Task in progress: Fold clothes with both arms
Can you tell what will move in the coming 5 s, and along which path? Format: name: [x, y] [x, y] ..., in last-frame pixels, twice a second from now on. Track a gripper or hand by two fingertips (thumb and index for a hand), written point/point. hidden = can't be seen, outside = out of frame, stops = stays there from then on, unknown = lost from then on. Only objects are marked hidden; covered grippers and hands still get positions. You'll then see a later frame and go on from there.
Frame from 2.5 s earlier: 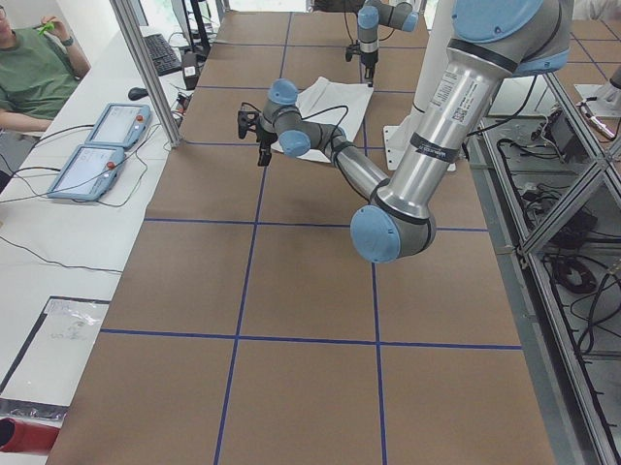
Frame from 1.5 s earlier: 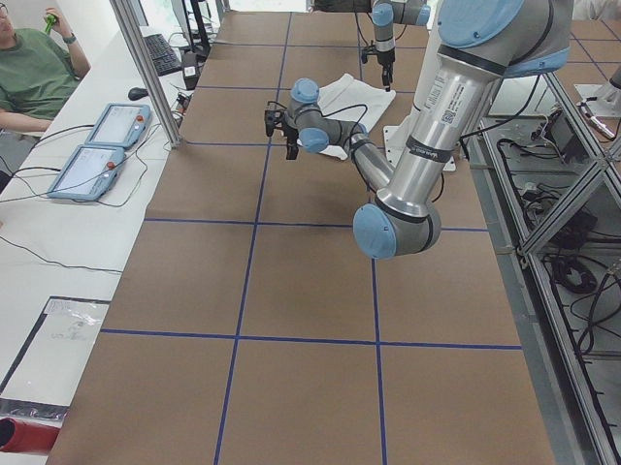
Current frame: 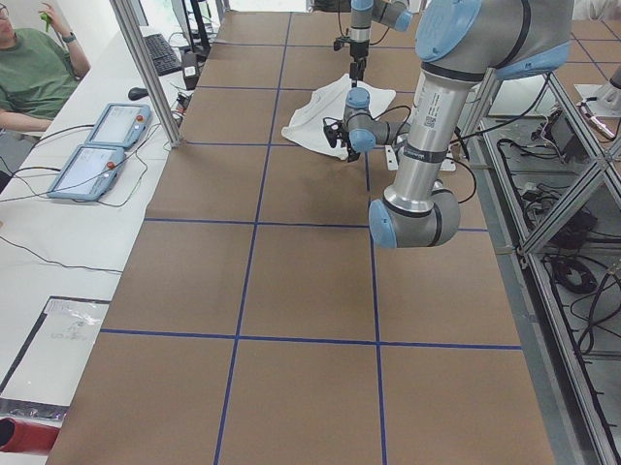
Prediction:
white garment: [337, 116] [336, 117] [333, 119] [324, 125] [307, 133] [290, 141] [282, 144] stops
green-handled rod tool: [49, 20] [50, 22] [54, 24] [61, 26] [63, 25] [65, 25] [65, 24] [62, 22] [60, 21] stops
person's hand with wristwatch: [48, 16]/[40, 11] [47, 17]/[39, 11] [47, 17]/[38, 11] [47, 17]/[38, 11] [49, 17]/[41, 11] [51, 17]/[43, 11] [53, 17]/[46, 11] [56, 17]/[49, 10] [58, 17]/[52, 9] [55, 17]/[48, 11] [55, 18]/[47, 12]
robot's left gripper: [350, 161]/[343, 148] [347, 158]/[344, 151] [337, 149]/[337, 149] [311, 153]/[310, 153] [260, 163]/[260, 162] [230, 155]/[230, 155] [220, 159]/[220, 155] [219, 171]/[221, 151] [246, 164]/[249, 144] [269, 154]/[273, 132] [271, 155]/[275, 133]
robot's right gripper: [355, 89]/[361, 82] [354, 89]/[360, 82] [349, 87]/[355, 81] [344, 88]/[351, 82] [339, 87]/[346, 81] [335, 85]/[342, 80] [330, 88]/[337, 82] [323, 96]/[328, 88] [328, 114]/[329, 101] [337, 131]/[332, 116] [339, 133]/[333, 117]

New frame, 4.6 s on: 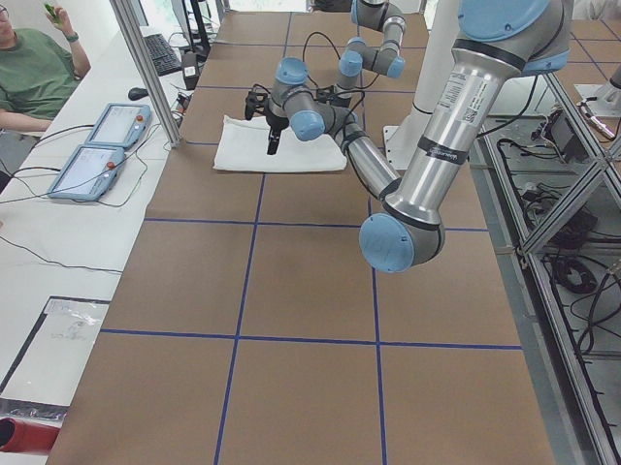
green-handled rod tool: [56, 18] [57, 19] [58, 19] [58, 20] [57, 20] [56, 20] [56, 19] [55, 17] [58, 20] [62, 23] [66, 27]
robot's right gripper: [338, 133]/[332, 118] [339, 132]/[333, 117] [340, 132]/[333, 117] [341, 133]/[334, 117] [341, 132]/[334, 117] [339, 126]/[332, 111] [339, 115]/[332, 100] [334, 107]/[327, 92] [323, 113]/[316, 99] [313, 126]/[307, 111] [310, 129]/[304, 114]

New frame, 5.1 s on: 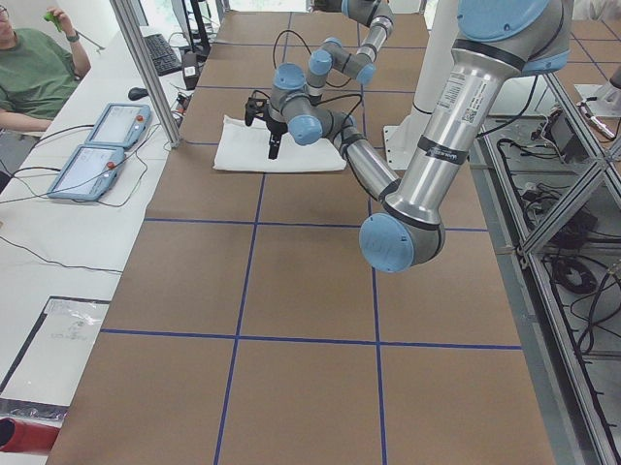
green-handled rod tool: [66, 27] [63, 25] [61, 23] [60, 22] [62, 24] [64, 25] [58, 19] [58, 17] [58, 15] [62, 18] [66, 22]
robot's left gripper: [271, 158]/[275, 137] [272, 157]/[275, 135] [273, 156]/[277, 135] [290, 156]/[290, 135] [333, 164]/[328, 146] [342, 174]/[337, 158] [342, 171]/[337, 158] [341, 169]/[338, 160] [340, 160]/[339, 159] [341, 154]/[341, 153] [341, 153]/[341, 152]
robot's right gripper: [310, 129]/[304, 114] [309, 123]/[303, 108] [310, 101]/[304, 87] [311, 94]/[305, 81] [316, 92]/[312, 80] [317, 92]/[314, 81] [318, 92]/[314, 81] [318, 92]/[314, 81] [319, 93]/[316, 82] [329, 108]/[333, 97] [336, 118]/[345, 107]

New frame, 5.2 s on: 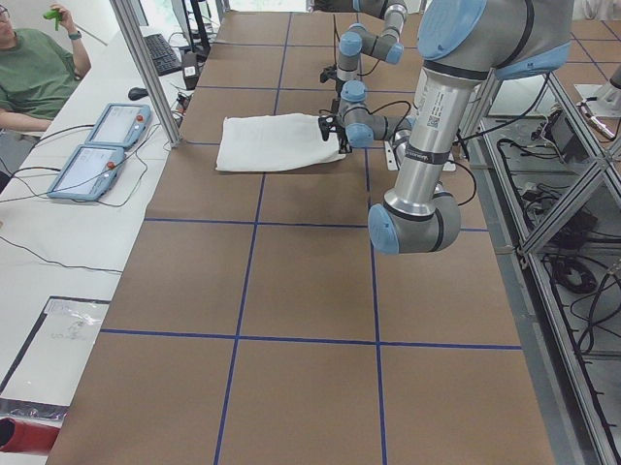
person's hand with wristwatch: [58, 15]/[51, 8] [58, 15]/[51, 8] [58, 15]/[51, 8] [59, 16]/[52, 9] [64, 16]/[58, 8] [68, 16]/[62, 8] [70, 16]/[65, 8] [72, 16]/[68, 8] [73, 15]/[70, 8] [70, 15]/[66, 7] [66, 15]/[62, 7]

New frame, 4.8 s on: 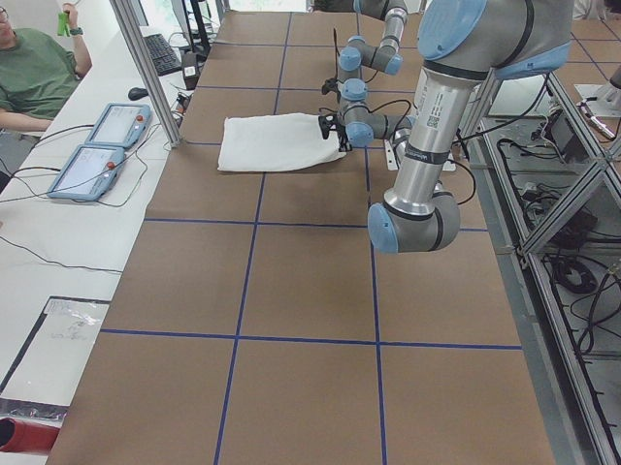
white garment: [281, 141] [283, 141] [285, 141] [287, 140] [294, 141] [301, 142] [306, 144] [302, 145] [299, 147] [296, 148] [294, 148]
robot's left gripper: [342, 151]/[341, 150] [342, 151]/[341, 151] [342, 151]/[342, 150] [347, 143]/[347, 143] [373, 127]/[373, 127] [371, 125]/[371, 124] [342, 125]/[342, 124] [315, 134]/[315, 133] [297, 140]/[297, 139] [287, 145]/[287, 144] [284, 145]/[284, 144]
robot's right gripper: [340, 129]/[348, 120] [342, 126]/[345, 123] [342, 122]/[342, 121] [346, 117]/[347, 117] [367, 107]/[367, 107] [360, 100]/[361, 99] [329, 96]/[330, 95] [306, 99]/[306, 99] [295, 103]/[296, 102] [289, 108]/[290, 107] [284, 109]/[287, 106]

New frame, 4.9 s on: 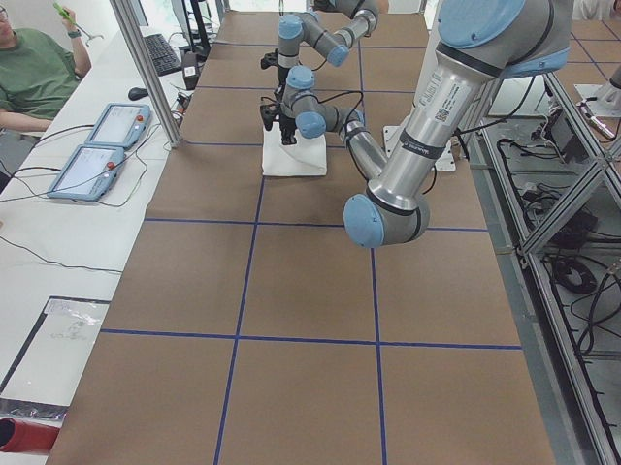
green-handled rod tool: [72, 21] [70, 21] [67, 21] [58, 32] [55, 30] [49, 29] [48, 51] [51, 52] stops
person's hand with wristwatch: [65, 16]/[59, 9] [59, 21]/[51, 15] [53, 25]/[43, 21] [50, 30]/[40, 25] [47, 31]/[38, 27] [46, 32]/[38, 27] [40, 41]/[28, 38] stops
robot's left gripper: [284, 145]/[284, 144] [284, 151]/[279, 136] [283, 153]/[276, 133] [279, 158]/[275, 137] [278, 161]/[275, 140] [279, 160]/[275, 140] [279, 161]/[276, 140] [280, 161]/[276, 140] [280, 160]/[277, 139] [280, 160]/[278, 138] [261, 188]/[264, 164]
robot's right gripper: [285, 108]/[287, 107] [277, 109]/[289, 100] [276, 109]/[288, 100] [264, 120]/[276, 111] [259, 126]/[270, 117] [260, 131]/[270, 122] [267, 129]/[267, 128] [264, 121]/[265, 120] [258, 115]/[263, 111] [246, 100]/[259, 89] [257, 56]/[263, 45]

